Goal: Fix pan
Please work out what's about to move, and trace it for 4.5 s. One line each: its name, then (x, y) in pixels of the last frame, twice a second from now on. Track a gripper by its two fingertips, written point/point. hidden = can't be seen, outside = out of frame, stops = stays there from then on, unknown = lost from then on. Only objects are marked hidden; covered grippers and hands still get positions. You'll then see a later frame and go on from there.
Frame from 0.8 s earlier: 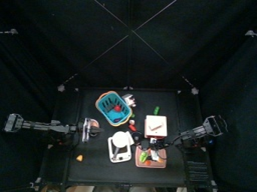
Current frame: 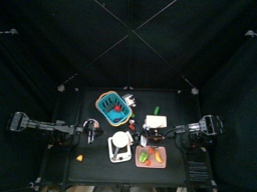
white toy pan with gray handle: (120, 142) (120, 142) (120, 143) (122, 144) (124, 145) (123, 146) (120, 146) (120, 147) stops
robot's left gripper: (106, 133)/(105, 135) (108, 132)/(109, 139) (108, 134)/(109, 140) (108, 134)/(109, 140) (108, 134)/(109, 140) (108, 134)/(109, 140) (105, 130)/(106, 136) (102, 125)/(103, 132) stops
robot's right gripper: (132, 142)/(133, 134) (130, 142)/(131, 134) (125, 139)/(127, 131) (124, 139)/(126, 131) (125, 137)/(126, 134) (123, 138)/(124, 134) (119, 139)/(120, 135) (118, 142)/(118, 138) (118, 142)/(119, 137) (118, 141)/(119, 135)

